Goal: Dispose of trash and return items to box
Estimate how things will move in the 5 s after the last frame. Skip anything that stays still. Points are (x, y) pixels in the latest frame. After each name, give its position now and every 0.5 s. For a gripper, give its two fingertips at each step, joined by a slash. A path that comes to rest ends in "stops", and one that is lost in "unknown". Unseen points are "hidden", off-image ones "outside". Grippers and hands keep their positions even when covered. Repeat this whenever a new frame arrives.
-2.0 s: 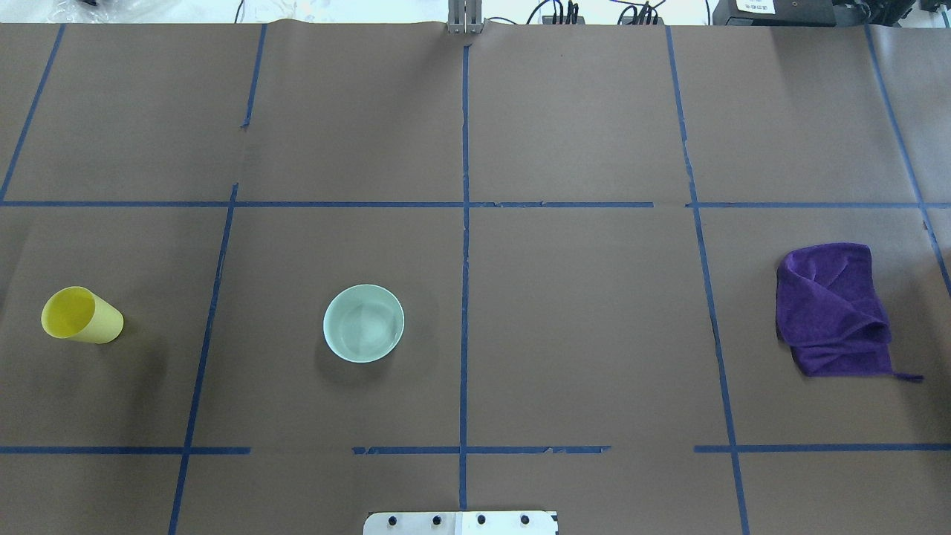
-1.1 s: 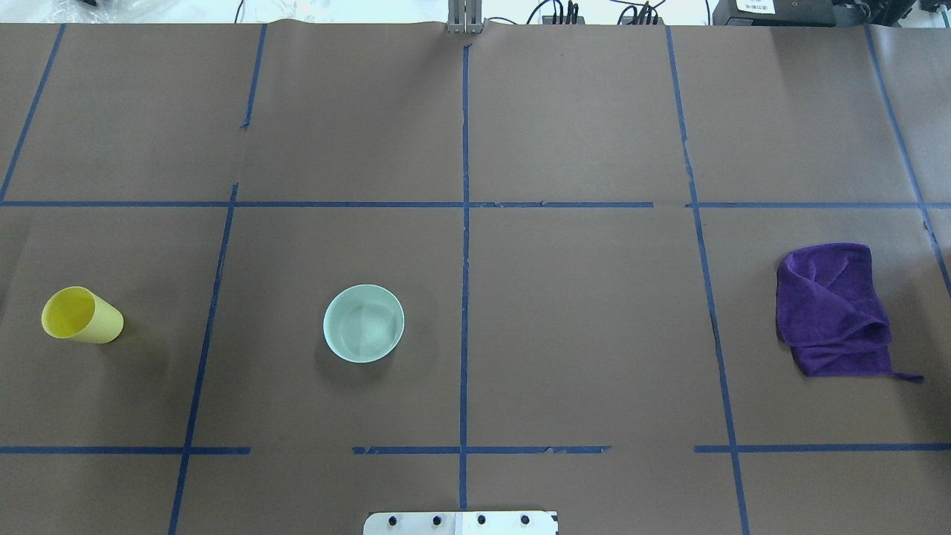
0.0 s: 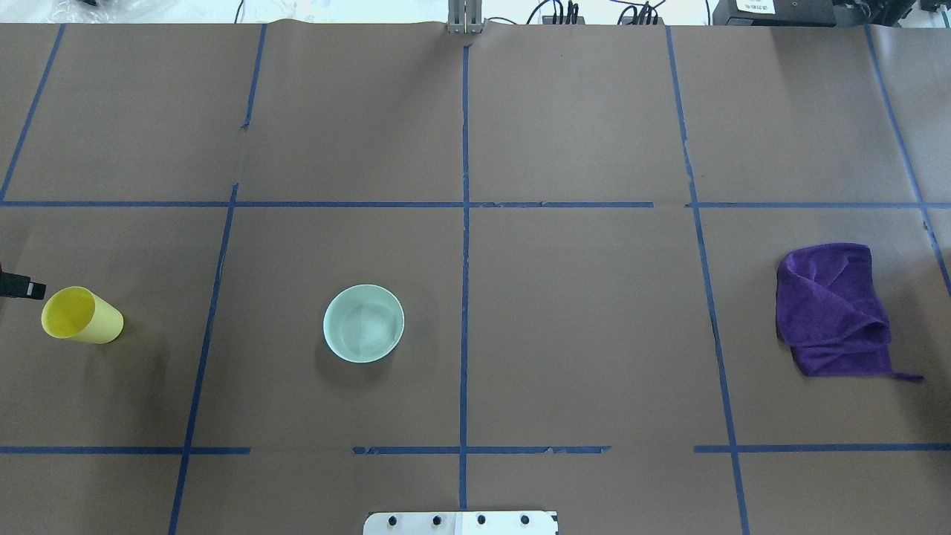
robot's left gripper: outside/(42, 292) (10, 300)/(61, 306) (30, 305)/(77, 312) (60, 311)/(76, 314) (59, 315)/(60, 315) (2, 283)/(4, 284) outside outside outside outside outside
robot's right gripper: outside outside outside outside outside outside (870, 247)/(923, 239) (824, 284)/(869, 269) (806, 291)/(848, 275) (802, 295)/(844, 278) (794, 302)/(833, 284)

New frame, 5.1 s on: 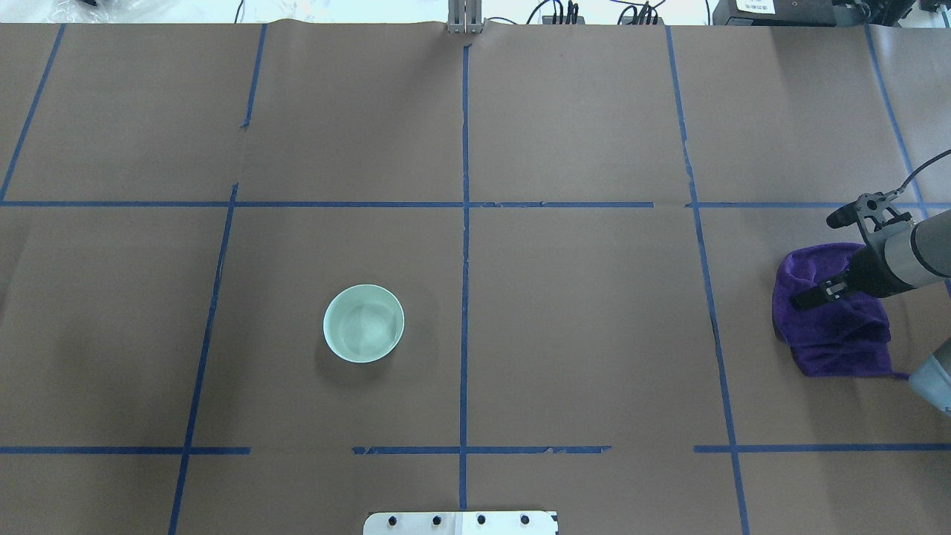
purple cloth: (832, 311) (828, 309) (814, 285) (861, 257) (942, 213) hidden hidden hidden hidden hidden hidden
robot's left gripper: outside outside outside outside outside outside outside outside outside outside (1, 183)/(60, 184)
robot's right gripper: (793, 302)/(832, 285) (799, 296)/(806, 293) (810, 272)/(816, 270) (876, 229)/(883, 227) outside outside outside outside outside outside outside

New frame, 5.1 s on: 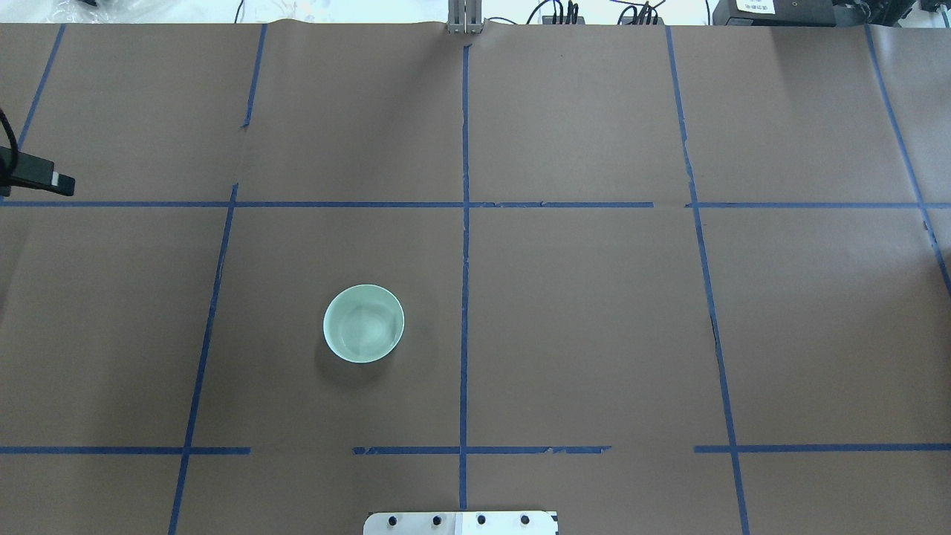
pale green bowl: (364, 322) (364, 322) (364, 322) (364, 322) (364, 322) (364, 322) (366, 326) (366, 325) (332, 276) (246, 211) (128, 172)
robot's left gripper: (13, 188)/(72, 188) (116, 225)/(173, 216) (199, 268)/(257, 256) (237, 301)/(296, 288) (286, 327)/(342, 314) (295, 340)/(351, 328) (311, 343)/(344, 337) (336, 338)/(338, 337) (293, 274)/(295, 273) (223, 221)/(225, 221) (82, 168)/(84, 168)

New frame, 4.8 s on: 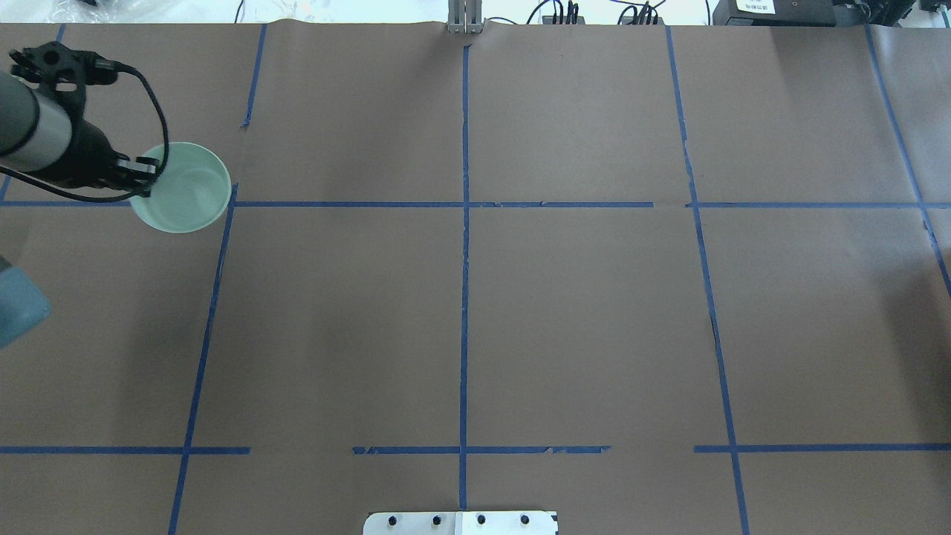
pale green bowl: (181, 187) (59, 152) hidden hidden hidden hidden hidden hidden hidden hidden hidden
robot's left gripper: (151, 191)/(153, 192) outside outside outside outside outside outside outside outside stops

